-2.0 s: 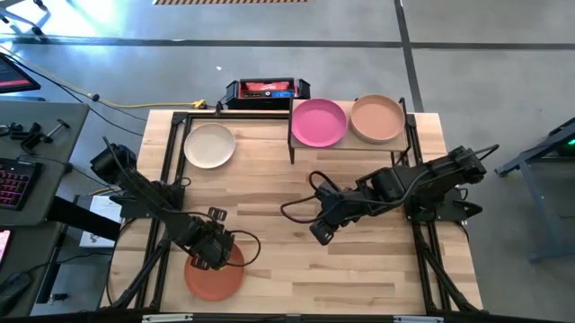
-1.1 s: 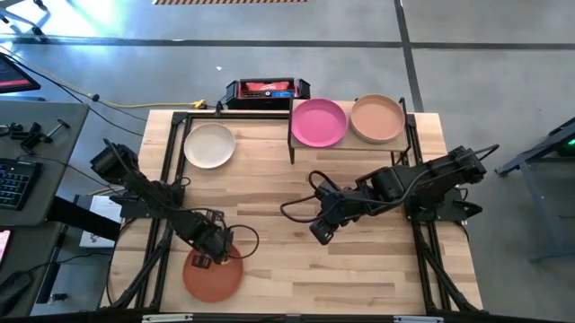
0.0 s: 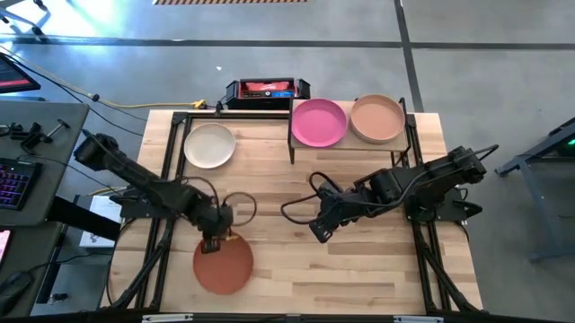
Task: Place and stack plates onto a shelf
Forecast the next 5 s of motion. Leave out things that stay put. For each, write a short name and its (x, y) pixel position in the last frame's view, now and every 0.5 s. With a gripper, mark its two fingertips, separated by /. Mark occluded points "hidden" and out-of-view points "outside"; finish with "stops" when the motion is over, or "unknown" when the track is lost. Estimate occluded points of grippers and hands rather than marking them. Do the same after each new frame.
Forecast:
terracotta plate: (223, 263) (246, 231) (249, 225) (253, 220) (256, 215) (259, 215) (263, 215) (267, 217) (276, 214) (291, 184) (306, 139)
robot's left gripper: (220, 234)/(220, 234) (232, 207)/(232, 208) (238, 193)/(238, 193) (237, 195)/(237, 195) (238, 195)/(238, 195) (239, 196)/(239, 196) (246, 195)/(246, 195) (246, 194)/(247, 196) (248, 194)/(251, 198) (251, 178)/(254, 181) (258, 148)/(261, 151)
robot's right gripper: (317, 222)/(321, 218) (304, 194)/(309, 191) (289, 190)/(293, 187) (283, 197)/(289, 192) (279, 207)/(284, 203) (286, 206)/(289, 203) (285, 206)/(287, 204) (287, 206)/(287, 206) (296, 204)/(296, 204) (313, 177)/(313, 177) (329, 130)/(329, 130)

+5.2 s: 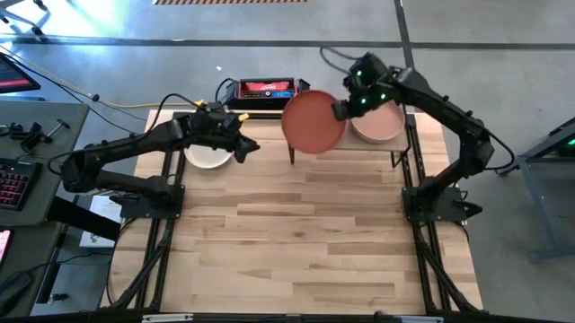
robot's left gripper: (257, 144)/(260, 147) (254, 138)/(258, 141) (254, 136)/(257, 140) (253, 137)/(257, 140) (253, 137)/(257, 140) (253, 137)/(257, 140) (253, 136)/(256, 139) (252, 138)/(255, 141) (241, 144)/(245, 147) (234, 147)/(239, 150) (232, 150)/(236, 153)
robot's right gripper: (336, 117)/(336, 117) (341, 107)/(341, 107) (340, 113)/(340, 113) (340, 113)/(340, 113) (339, 112)/(343, 112) (346, 109)/(350, 109) (346, 112)/(350, 112) (342, 117)/(346, 116) (344, 113)/(348, 112) (336, 118)/(340, 117) (344, 121)/(348, 119)

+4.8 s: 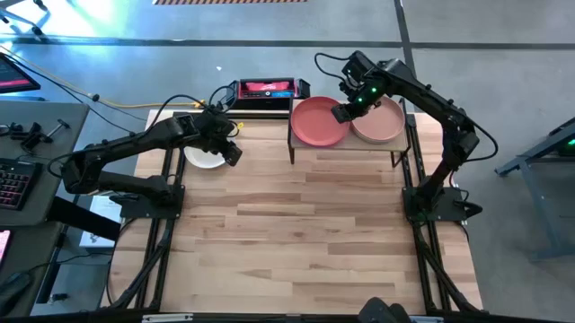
white plate: (209, 145) (209, 145) (209, 145) (209, 145) (209, 146) (209, 146) (214, 140) (222, 129) (231, 118) (248, 121) (258, 134)
robot's left gripper: (234, 147)/(239, 150) (229, 155)/(233, 159) (224, 160)/(228, 164) (221, 161)/(226, 165) (221, 162)/(225, 166) (223, 165)/(223, 165) (217, 167)/(217, 167) (216, 162)/(216, 162) (228, 145)/(228, 145) (233, 144)/(233, 144) (238, 153)/(238, 153)
robot's right gripper: (341, 121)/(345, 120) (343, 120)/(348, 118) (343, 120)/(348, 118) (343, 120)/(347, 118) (342, 119)/(346, 117) (342, 119)/(346, 117) (342, 117)/(347, 115) (340, 117)/(345, 115) (334, 126)/(338, 123) (320, 133)/(324, 131) (308, 135)/(312, 133)

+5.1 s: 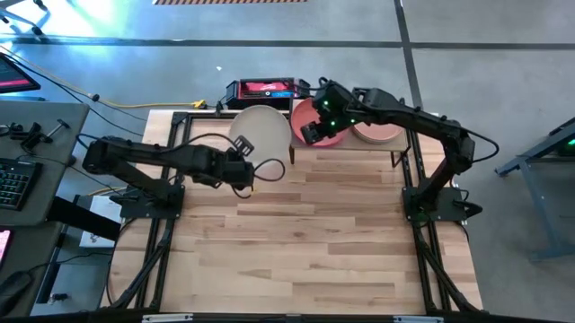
white plate: (261, 136) (267, 145) (270, 147) (271, 150) (272, 152) (276, 148) (281, 139) (289, 127) (307, 109) (319, 106) (320, 112)
robot's left gripper: (239, 155)/(239, 155) (244, 161)/(244, 161) (246, 164)/(246, 164) (248, 166)/(248, 167) (250, 168)/(248, 173) (250, 164)/(248, 173) (249, 160)/(248, 169) (246, 148)/(246, 157) (239, 133)/(241, 142) (234, 125)/(238, 134) (232, 124)/(237, 132)
robot's right gripper: (307, 136)/(312, 134) (301, 143)/(306, 141) (297, 145)/(302, 143) (299, 143)/(299, 143) (300, 143)/(300, 143) (303, 139)/(303, 139) (307, 130)/(307, 130) (313, 119)/(313, 119) (331, 101)/(331, 101) (345, 98)/(345, 98) (344, 107)/(344, 107)

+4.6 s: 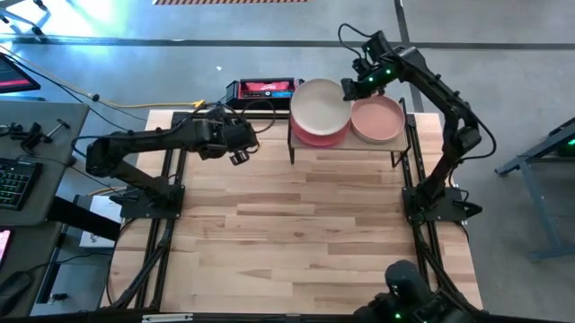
white plate: (321, 107) (320, 114) (320, 118) stops
robot's left gripper: (233, 125)/(237, 133) (233, 123)/(238, 131) (233, 123)/(239, 131) (234, 124)/(239, 131) (234, 124)/(239, 132) (234, 124)/(239, 132) (235, 127)/(240, 135) (211, 140)/(215, 145) (203, 139)/(207, 144) (217, 151)/(220, 156) (230, 169)/(231, 174)
robot's right gripper: (344, 100)/(344, 100) (343, 107)/(343, 107) (344, 110)/(344, 110) (344, 111)/(344, 111) (345, 111)/(345, 111) (341, 109)/(346, 108) (345, 102)/(349, 101) (337, 122)/(340, 119) (336, 137)/(338, 133) (339, 155)/(339, 151) (338, 172)/(337, 168)

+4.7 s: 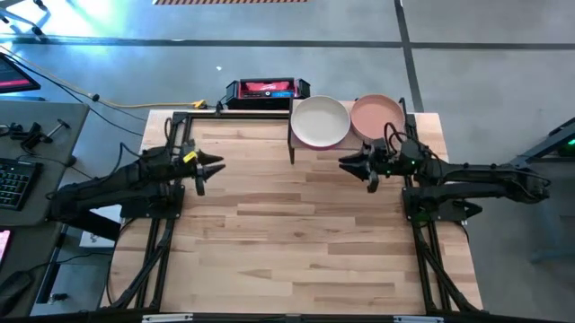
robot's left gripper: (224, 159)/(225, 164) (232, 172)/(233, 178) (232, 173)/(233, 179) (230, 167)/(232, 172) (230, 167)/(232, 172) (230, 167)/(232, 172) (230, 167)/(232, 173) (231, 172)/(231, 178) (230, 179)/(230, 185) stops
robot's right gripper: (339, 164)/(339, 160) (338, 175)/(337, 170) (344, 173)/(344, 168) (367, 172)/(367, 166) (364, 172)/(363, 167) (358, 175)/(359, 170) (358, 176)/(358, 171) (358, 176)/(358, 171) (360, 185)/(360, 180) stops

